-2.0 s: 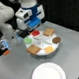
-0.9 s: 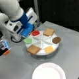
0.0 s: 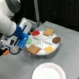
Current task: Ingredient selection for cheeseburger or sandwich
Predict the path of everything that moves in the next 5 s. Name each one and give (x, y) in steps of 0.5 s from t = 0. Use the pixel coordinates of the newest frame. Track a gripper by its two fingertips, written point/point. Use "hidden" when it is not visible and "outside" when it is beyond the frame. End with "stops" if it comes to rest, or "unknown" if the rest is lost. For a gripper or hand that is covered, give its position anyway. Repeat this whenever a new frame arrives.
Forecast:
gripper: (24, 45)/(30, 35) (23, 50)/(28, 39) (25, 52)/(28, 42) (27, 54)/(29, 44) (27, 56)/(29, 46) (27, 54)/(28, 44) (29, 54)/(30, 45) (30, 55)/(31, 46) (31, 55)/(31, 46) (31, 55)/(32, 46) (31, 55)/(33, 46)

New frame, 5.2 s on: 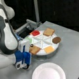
slice of bread: (34, 50) (34, 50) (34, 50) (31, 50) (30, 49) (30, 48) (32, 51) (36, 57) (41, 64) (44, 70) (46, 72)
gripper: (31, 55)/(33, 46) (32, 53)/(32, 49) (32, 51)/(32, 50) (30, 52)/(30, 50) (26, 49)/(26, 48) (27, 49)/(27, 47) (29, 52)/(30, 50) (33, 55)/(34, 54) (40, 64)/(41, 62) (42, 70)/(43, 68) (44, 74)/(45, 72)

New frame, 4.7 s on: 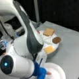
slice of bread: (44, 72) (47, 73) (49, 73) (49, 75) (49, 76) (49, 77) stops
gripper: (43, 72)/(43, 71) (45, 74)/(45, 72) (47, 73)/(47, 71) (47, 75)/(47, 73) (47, 76)/(47, 74) outside/(49, 70) outside/(49, 69) outside/(48, 68) outside/(46, 66) (40, 73)/(45, 60) (40, 61)/(46, 49)

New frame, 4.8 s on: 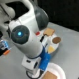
gripper: (40, 66)/(46, 54) (39, 52)/(46, 42) (39, 39)/(46, 31) (39, 36)/(46, 29) (40, 37)/(46, 30) (40, 38)/(46, 32) (39, 40)/(45, 34) (38, 41)/(44, 35) (38, 43)/(44, 37) (38, 44)/(43, 38) (38, 44)/(44, 39)

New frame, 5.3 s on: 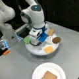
slice of bread: (49, 32) (49, 32) (49, 32) (47, 32) (45, 31) (43, 31) (40, 31) (39, 32) (39, 32) (38, 32) (38, 32)
green lettuce leaf: (28, 41) (28, 41) (28, 41) (28, 42) (28, 44) (28, 45) (29, 48) (30, 49) (31, 49) (31, 49) (31, 49)
red tomato slice: hidden hidden hidden hidden hidden (31, 36) (29, 38) (29, 39) (29, 39) stops
brown burger patty: (57, 40) (57, 40) (57, 40) (56, 39) (55, 37) (55, 36) (53, 34) (52, 34) (52, 34) (51, 33) (51, 33)
yellow cheese slice: (49, 50) (49, 50) (49, 50) (51, 49) (52, 47) (54, 46) (56, 44) (56, 43) (56, 43) (56, 42) (56, 42)
gripper: (39, 45)/(44, 39) (39, 45)/(44, 39) (40, 45)/(44, 39) (40, 45)/(43, 39) (41, 45)/(43, 39) (42, 45)/(42, 39) (44, 45)/(41, 39) (44, 45)/(41, 39) (45, 45)/(41, 39) stops

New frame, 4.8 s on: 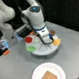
slice of bread: (38, 32) (38, 32) (38, 32) (38, 32) (38, 32) (37, 32) (36, 33) stops
brown burger patty: (51, 33) (51, 33) (51, 33) (51, 33) (51, 33) (50, 33) (49, 32) stops
yellow cheese slice: (56, 42) (56, 42) (56, 42) (56, 42) (56, 41) (56, 41) stops
gripper: (46, 45)/(41, 39) (46, 44)/(41, 39) (46, 44)/(41, 39) (45, 44)/(41, 38) (44, 44)/(41, 38) (43, 42)/(41, 36) (43, 41)/(41, 34) (43, 38)/(41, 31) (41, 39)/(41, 32) (36, 39)/(39, 31) (33, 39)/(38, 29)

